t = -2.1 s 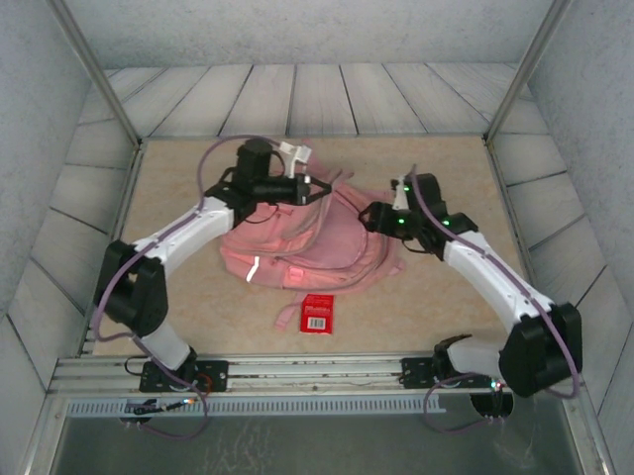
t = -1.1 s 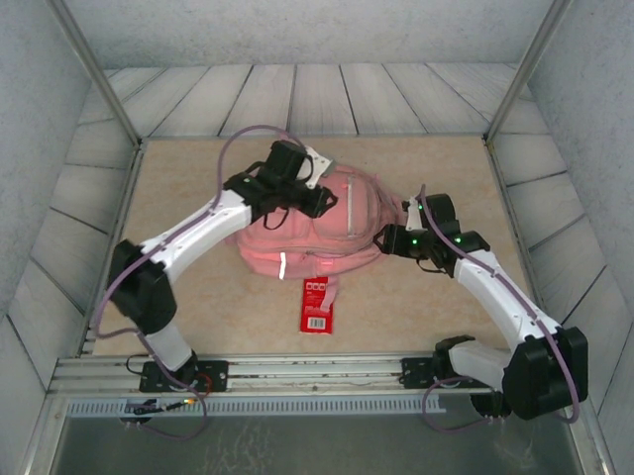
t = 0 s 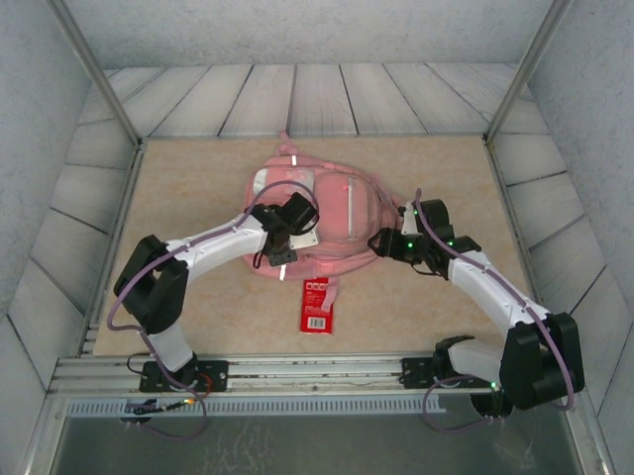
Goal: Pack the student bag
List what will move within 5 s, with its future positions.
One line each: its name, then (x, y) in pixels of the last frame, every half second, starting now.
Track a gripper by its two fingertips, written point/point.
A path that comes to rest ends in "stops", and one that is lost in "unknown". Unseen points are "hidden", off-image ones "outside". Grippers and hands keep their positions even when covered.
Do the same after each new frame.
pink backpack: (317, 215) (319, 213) (324, 211) (328, 211) (331, 211) stops
robot's left gripper: (280, 238)/(286, 257) (289, 240)/(292, 248) (304, 243)/(305, 245) (318, 245)/(320, 247) (325, 244)/(326, 245) (331, 239)/(332, 240) (338, 230)/(340, 231) (340, 230)/(341, 230) (340, 229)/(342, 229) (340, 229)/(341, 230) (336, 231)/(337, 232)
robot's right gripper: (375, 237)/(395, 243) (376, 237)/(395, 242) (372, 235)/(385, 236) (351, 245)/(361, 243) (352, 241)/(361, 240) (354, 239)/(369, 238) (357, 222)/(374, 222) (364, 222)/(376, 221) stops

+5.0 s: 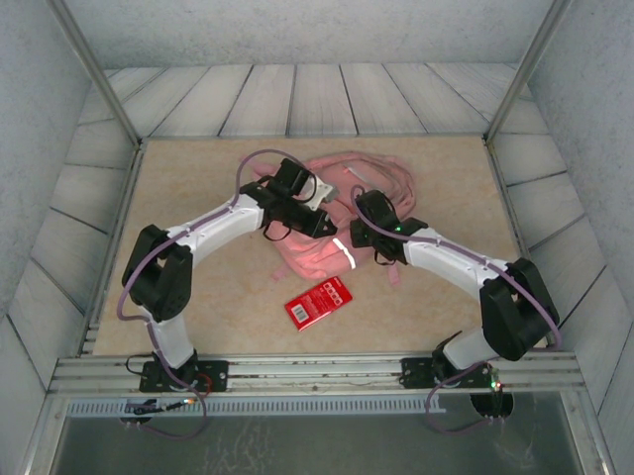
pink backpack: (335, 208) (333, 208) (328, 213) (321, 212) (318, 211) (321, 212) (323, 213) (323, 213) (324, 213) (328, 215) (331, 217)
robot's left gripper: (336, 231)/(337, 232) (328, 228)/(330, 229) (306, 230)/(308, 231) (288, 227)/(289, 227) (265, 211)/(266, 211) (275, 200)/(287, 210) (324, 229)/(330, 240) (336, 234)/(340, 244) (340, 236)/(340, 237) (303, 229)/(304, 230) (294, 223)/(295, 224)
robot's right gripper: (366, 221)/(372, 221) (363, 219)/(365, 219) (354, 228)/(356, 228) (361, 232)/(362, 231) (370, 234)/(372, 233) (362, 238)/(363, 237) (358, 239)/(359, 238) (359, 238)/(360, 237) (362, 237)/(363, 237) (371, 227)/(372, 227) (374, 227)/(375, 227)

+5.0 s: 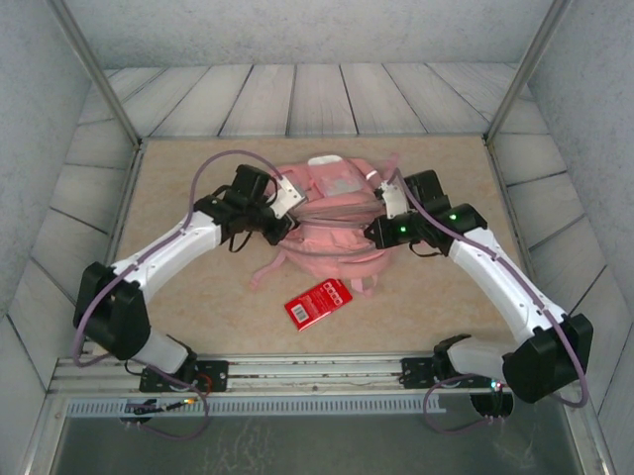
pink backpack: (331, 217) (327, 222) (324, 227) (323, 228) (323, 228) (318, 228) (311, 228) (310, 222) (311, 218) (314, 218) (316, 220)
robot's left gripper: (294, 223)/(295, 224) (281, 219)/(282, 220) (256, 215)/(267, 224) (303, 234)/(312, 249) (342, 233)/(348, 246) (341, 237)/(342, 239) (309, 230)/(310, 231) (282, 219)/(283, 220) (282, 219)/(283, 219) (254, 225)/(265, 230) (319, 228)/(327, 238)
robot's right gripper: (374, 227)/(375, 227) (381, 228)/(382, 228) (375, 233)/(376, 233) (373, 235)/(374, 234) (371, 235)/(373, 235) (370, 234)/(371, 234) (371, 227)/(372, 227) (359, 221)/(360, 221) (353, 227)/(354, 227) (361, 234)/(362, 233) (361, 234)/(362, 234)

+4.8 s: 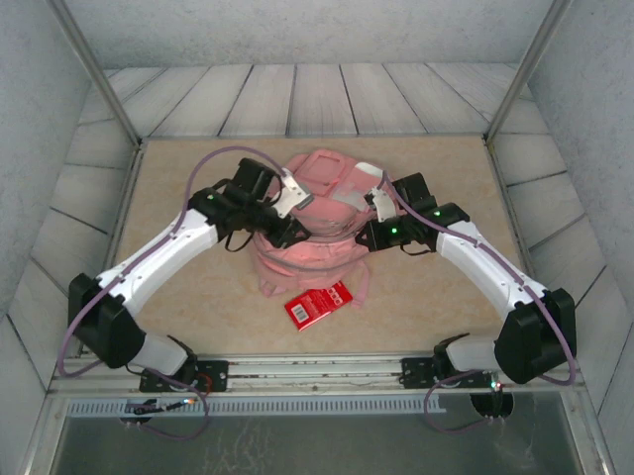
robot's left gripper: (299, 225)/(309, 235) (333, 233)/(340, 242) (339, 236)/(345, 246) (337, 241)/(343, 251) (339, 244)/(342, 249) (334, 242)/(335, 243) (308, 231)/(309, 232) (311, 237)/(312, 238) (316, 248)/(316, 249) (297, 239)/(312, 245) (273, 244)/(294, 241)
robot's right gripper: (361, 234)/(362, 234) (361, 236)/(362, 236) (361, 237)/(362, 236) (361, 237)/(362, 236) (362, 238)/(363, 238) (370, 233)/(371, 233) (377, 225)/(378, 225) (376, 231)/(377, 231) (374, 235)/(378, 235) (382, 229)/(400, 230) (351, 208)/(365, 208)

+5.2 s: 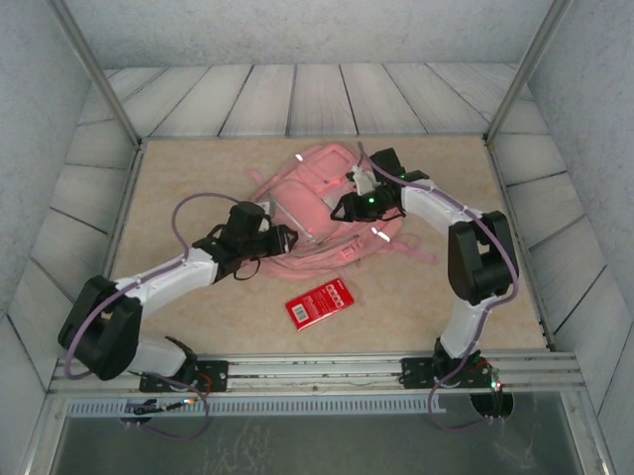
pink backpack: (321, 212) (322, 209) (332, 212) (348, 216) (357, 218) (357, 221) (363, 224) (363, 224) (354, 224) (335, 221) (317, 221)
robot's left gripper: (284, 238)/(298, 235) (287, 239)/(297, 236) (279, 233)/(293, 229) (284, 235)/(297, 231) (322, 226)/(335, 226) (331, 230)/(347, 231) (329, 221)/(343, 222) (330, 220)/(334, 220) (321, 222)/(322, 222) (302, 240)/(303, 240) (314, 256)/(315, 256)
robot's right gripper: (336, 213)/(350, 213) (326, 219)/(331, 219) (333, 213)/(334, 213) (359, 212)/(360, 212) (361, 209)/(362, 210) (359, 207)/(359, 208) (360, 207)/(360, 207) (359, 207)/(360, 208) (350, 207)/(351, 208) (343, 209)/(343, 209) (334, 208)/(335, 209)

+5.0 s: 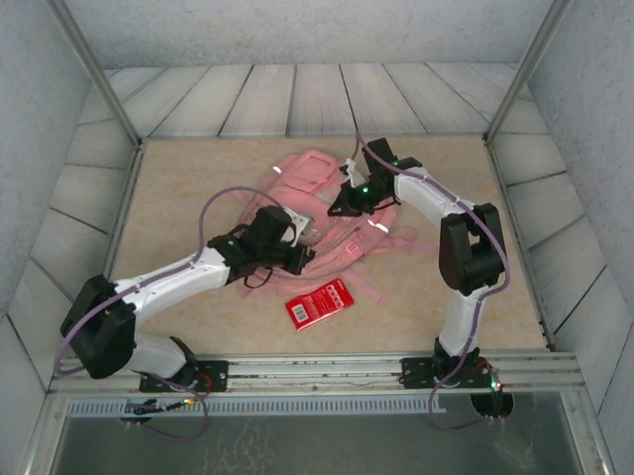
pink backpack: (317, 221) (325, 235) (325, 234) (326, 234) (326, 234) (302, 232) (305, 231) (308, 230) (308, 228) (304, 227) (300, 225)
red box with barcode: (319, 304) (346, 315) (348, 315) (350, 315) stops
robot's left gripper: (314, 256)/(316, 256) (349, 261)/(350, 261) (355, 260)/(356, 260) (349, 263)/(350, 264) (284, 253)/(285, 253) (302, 264)/(304, 265) (340, 258)/(341, 259) (349, 258)/(350, 259) (330, 263)/(331, 264) (300, 259)/(301, 259) (295, 274)/(310, 279)
robot's right gripper: (334, 208)/(335, 209) (348, 205)/(366, 208) (358, 232)/(373, 237) (355, 234)/(357, 235) (363, 218)/(364, 219) (343, 189)/(346, 191) (357, 205)/(372, 210) (350, 226)/(360, 232) (351, 223)/(352, 223) (346, 218)/(347, 219) (360, 220)/(377, 224)

